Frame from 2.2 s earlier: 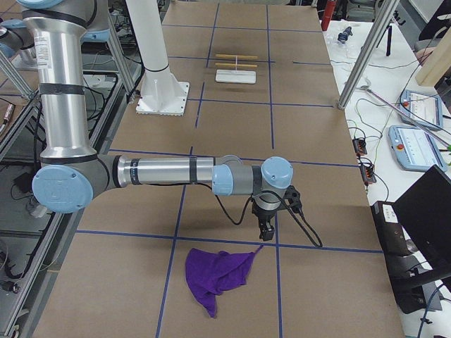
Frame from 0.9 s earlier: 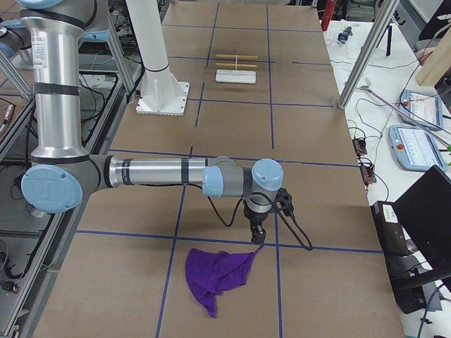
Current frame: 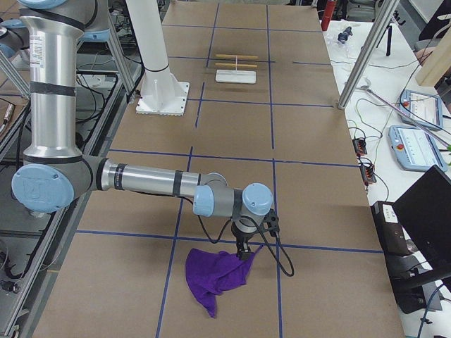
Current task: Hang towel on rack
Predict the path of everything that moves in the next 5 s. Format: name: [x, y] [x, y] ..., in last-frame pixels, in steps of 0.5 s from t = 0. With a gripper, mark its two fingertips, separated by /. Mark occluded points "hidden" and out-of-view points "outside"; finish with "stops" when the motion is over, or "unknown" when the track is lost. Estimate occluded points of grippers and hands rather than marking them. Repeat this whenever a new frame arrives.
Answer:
purple towel: [216, 274] [216, 274] [216, 274] [216, 274] [216, 274] [231, 247] [245, 211] [250, 151] [248, 118] [246, 86] [244, 76]
robot's left gripper: outside outside outside outside outside outside outside outside/[269, 3] [268, 19]/[268, 19] [264, 32]/[268, 31] [259, 39]/[268, 37]
robot's right gripper: [234, 231]/[239, 255] [230, 248]/[234, 271] [223, 257]/[226, 277] [219, 267]/[220, 276] [219, 271]/[219, 272] [235, 246]/[235, 246] [247, 194]/[247, 195] [255, 132]/[255, 132] [254, 89]/[254, 89] [248, 66]/[248, 67] [245, 57]/[245, 57]

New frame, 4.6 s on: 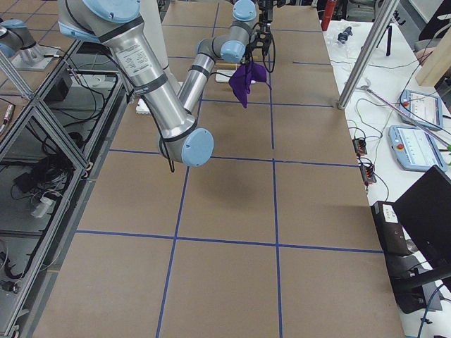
purple towel: [246, 79] [244, 75] [242, 72] [240, 69] [240, 69] [240, 68] [243, 69] [257, 72] [250, 71] [242, 70] [240, 69]
robot's left gripper: [263, 35]/[268, 33] [259, 40]/[269, 38] [260, 48]/[271, 45] [255, 57]/[267, 54] [253, 61]/[263, 60] [257, 63]/[259, 63] [259, 61]/[259, 61] [258, 54]/[258, 54] [249, 49]/[249, 49] [241, 39]/[241, 39] [238, 34]/[238, 34]
robot's right gripper: [248, 63]/[247, 63] [245, 57]/[245, 57] [242, 54]/[242, 54] [240, 52]/[240, 53] [240, 52]/[240, 52] [240, 52]/[240, 52] [239, 52]/[240, 53] [236, 55]/[241, 63] [243, 66]/[250, 81] [255, 87]/[259, 102] [262, 97]/[265, 114]

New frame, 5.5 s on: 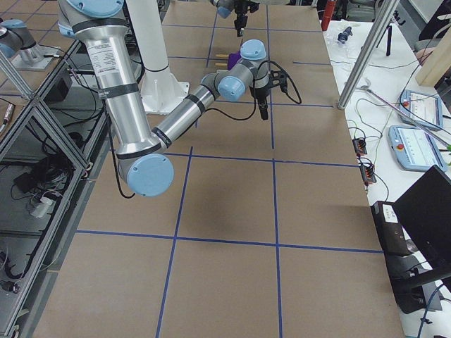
robot's left gripper: [240, 37]/[242, 36] [243, 36]/[249, 33] [252, 22]/[252, 22] outside/[257, 3] outside outside outside outside/[250, 3] outside/[250, 1] outside/[251, 1] outside
robot's right gripper: [263, 103]/[265, 120] [265, 122]/[268, 138] [273, 158]/[277, 177] [268, 201]/[274, 224] [254, 217]/[258, 241] [251, 218]/[255, 242] [251, 210]/[255, 234] [250, 206]/[253, 229] stops

